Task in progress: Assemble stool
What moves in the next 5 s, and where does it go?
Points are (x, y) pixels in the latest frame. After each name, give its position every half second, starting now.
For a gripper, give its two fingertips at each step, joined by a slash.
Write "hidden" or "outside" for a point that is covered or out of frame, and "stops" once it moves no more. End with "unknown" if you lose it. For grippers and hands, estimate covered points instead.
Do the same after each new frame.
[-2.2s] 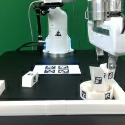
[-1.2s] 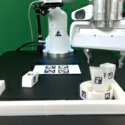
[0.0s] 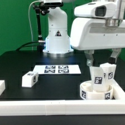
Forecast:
white stool leg: (98, 80) (98, 80) (98, 80) (98, 80) (98, 80) (95, 81) (91, 82) (87, 83) (87, 83) (87, 83) (87, 84)
white stool leg: (107, 75) (107, 75) (107, 75) (107, 75) (107, 75) (110, 77) (111, 81) (111, 84) (110, 84) (108, 84) (107, 83)
round white stool seat: (96, 91) (96, 91) (96, 91) (96, 92) (96, 92) (97, 93) (97, 94) (96, 95) (95, 95) (94, 96) (92, 96)
gripper: (93, 66)/(110, 64) (95, 67)/(105, 63) (99, 69)/(99, 64) (100, 73)/(95, 67) (98, 72)/(95, 68) (93, 71)/(95, 68) (84, 72)/(91, 69) (81, 72)/(92, 71) (81, 71)/(94, 72) (83, 71)/(95, 73) (84, 72)/(94, 74)

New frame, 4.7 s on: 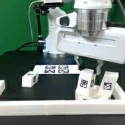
white stool leg: (86, 83) (87, 85) (90, 85) (92, 85) stops
white stool leg: (108, 84) (107, 83) (108, 82) (110, 82) stops
gripper: (83, 71)/(94, 73) (86, 72)/(95, 75) (89, 72)/(95, 76) (94, 73)/(97, 76) (94, 69)/(98, 76) (94, 65)/(101, 72) (90, 65)/(109, 71) (88, 67)/(111, 70) (85, 70)/(109, 69) (84, 71)/(105, 68) (87, 73)/(100, 68)

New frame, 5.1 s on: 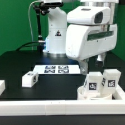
white stool leg: (93, 85) (93, 85) (93, 85) (93, 85) (92, 85) (90, 85) (86, 85) (84, 86) (84, 86) (83, 85) (83, 84)
white stool leg: (111, 82) (111, 82) (111, 82) (111, 82) (110, 82) (109, 83) (105, 84) (104, 84) (106, 84) (107, 85) (110, 85)
round white stool seat: (95, 95) (95, 95) (95, 95) (95, 95) (94, 95) (93, 95) (90, 95) (90, 95) (91, 95) (92, 95) (96, 94)
gripper: (86, 73)/(98, 68) (87, 76)/(90, 69) (88, 80)/(87, 72) (88, 82)/(87, 74) (89, 82)/(88, 77) (85, 82)/(88, 77) (79, 80)/(86, 77) (76, 80)/(86, 78) (77, 79)/(89, 79) (78, 78)/(90, 80) (80, 78)/(90, 81)

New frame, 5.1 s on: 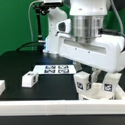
white stool leg: (83, 84) (85, 83) (86, 82) (85, 82) stops
round white stool seat: (96, 94) (99, 94) (100, 94) (99, 94) (98, 95) stops
gripper: (81, 77)/(91, 81) (86, 76)/(91, 81) (88, 75)/(89, 80) (88, 74)/(87, 79) (86, 70)/(88, 79) (75, 63)/(83, 71) (72, 63)/(84, 71) (57, 62)/(72, 68) (53, 63)/(72, 67) (30, 66)/(51, 68) (28, 68)/(49, 69)

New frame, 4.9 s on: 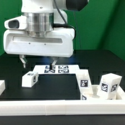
white stool leg: (30, 79) (30, 79) (30, 79) (30, 79) (30, 79) (30, 79) (30, 79) (30, 79) (30, 79) (32, 79) (33, 78)
gripper: (28, 68)/(49, 69) (14, 70)/(33, 72) (13, 71)/(32, 72) (13, 71)/(30, 72) (15, 71)/(32, 71) (17, 71)/(33, 71) (14, 75)/(30, 77) (15, 78)/(31, 81) (17, 81)/(33, 84) (25, 82)/(33, 83) (24, 80)/(33, 81)

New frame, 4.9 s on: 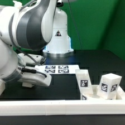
white stool leg: (32, 79) (37, 72) (41, 66) (46, 64) (59, 62) (71, 60) (82, 60) (92, 61) (101, 62) (104, 68) (101, 69)
gripper: (24, 81)/(33, 83) (35, 66)/(45, 68) (35, 68)/(44, 71) (38, 63)/(48, 64) (51, 53)/(62, 53) (65, 55)/(77, 55) (80, 59)/(91, 59) (88, 64)/(100, 64) (95, 58)/(107, 57) (99, 60)/(112, 60) (95, 64)/(107, 64)

